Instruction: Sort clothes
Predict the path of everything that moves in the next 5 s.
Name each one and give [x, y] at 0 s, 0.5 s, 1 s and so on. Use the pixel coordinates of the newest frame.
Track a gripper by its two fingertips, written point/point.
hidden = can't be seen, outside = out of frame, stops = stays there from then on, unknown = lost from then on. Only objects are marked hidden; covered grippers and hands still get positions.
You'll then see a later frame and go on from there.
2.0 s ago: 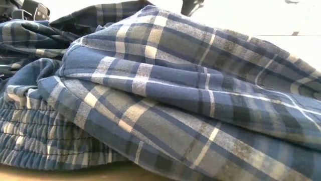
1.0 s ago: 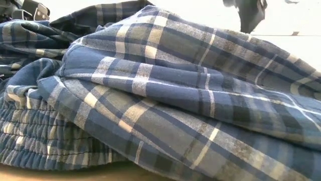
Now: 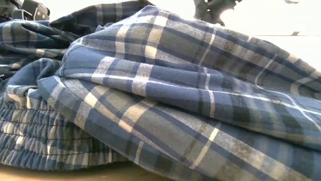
robot's right gripper: [173, 25]/[178, 28] [168, 75]/[173, 75] [162, 51]/[166, 49] [163, 66]/[168, 64] [166, 84]/[170, 83] [166, 17]/[170, 17] [164, 37]/[168, 38] [165, 71]/[168, 71] [176, 15]/[179, 16] [225, 68]/[225, 70] [197, 86]/[199, 89]

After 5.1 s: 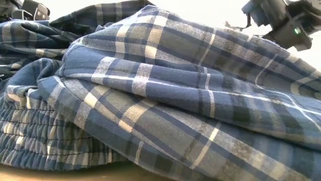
robot's right gripper: [189, 74]/[189, 75] [163, 7]/[164, 8] [223, 61]/[226, 60] [181, 72]/[183, 76] outside [149, 14]/[149, 14] [163, 88]/[163, 88] [164, 68]/[165, 68] [153, 43]/[158, 43] [169, 40]/[172, 39] [153, 40]/[156, 43]

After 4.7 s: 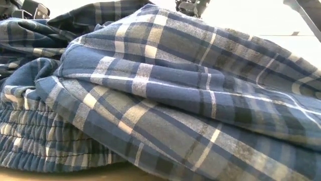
blue plaid pajama pants: [160, 93] [160, 93] [160, 93] [160, 93] [160, 93] [163, 92] [162, 79] [121, 46] [138, 14] [177, 32] [178, 58]
robot's right gripper: [173, 33]/[176, 36] [146, 61]/[151, 64] [152, 70]/[157, 71] outside [149, 14]/[146, 20] [148, 97]/[132, 94] [144, 102]/[142, 102] outside outside [154, 6]/[154, 6] [157, 76]/[158, 76]

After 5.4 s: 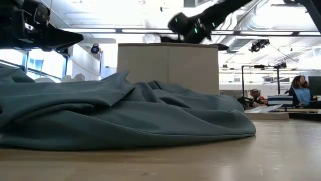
blue plaid pajama pants: [178, 60] [178, 60] [177, 59] [176, 56] [174, 58] [170, 66] [170, 68] [170, 68] hidden hidden hidden
beige storage bin: [168, 81] [168, 81] [168, 81] [169, 81] [168, 81] [168, 81] [168, 81] [168, 81] [177, 81] stops
robot's right gripper: [152, 66]/[154, 66] [162, 14]/[164, 17] [204, 52]/[206, 52] [211, 60]/[213, 58] [170, 29]/[174, 32] [164, 90]/[167, 90] [163, 48]/[167, 50] [135, 46]/[140, 48] [153, 89]/[157, 90] [152, 29]/[156, 29] [156, 35]/[152, 39]

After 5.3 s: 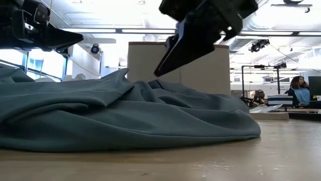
gray-green pants: [120, 114] [118, 111] [115, 108] [119, 68] [154, 33] [184, 62] [185, 65] [184, 65] [185, 65] [182, 63] [169, 51]
beige storage bin: [179, 81] [179, 81] [179, 81] [179, 81] [179, 81] [179, 81] [179, 81] [179, 81] [179, 81] [177, 81] [168, 81]
robot's right gripper: [155, 78]/[150, 78] [165, 114]/[160, 107] [161, 109]/[160, 109] outside outside [163, 1]/[164, 2] [166, 80]/[167, 80] [170, 38]/[173, 39] [213, 29]/[213, 31] [221, 90]/[224, 90] [180, 26]/[179, 35]

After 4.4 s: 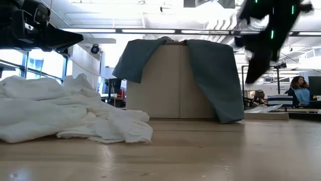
gray-green pants: [185, 65] [171, 54] [157, 46] [172, 65] [171, 65] [163, 64] [156, 63] [155, 65] [156, 65] [150, 56] [143, 43]
beige storage bin: [179, 81] [169, 81] [161, 81] [161, 81] [161, 81] [161, 81] [149, 81] [146, 80] stops
robot's right gripper: [228, 79]/[231, 78] [187, 46]/[187, 54] [157, 10]/[160, 15] [152, 20]/[153, 21] [218, 49]/[216, 49] [188, 89]/[190, 91] [151, 37]/[152, 37] [167, 32]/[165, 31] [181, 85]/[167, 75] [161, 78]/[160, 77] [120, 3]/[120, 3]

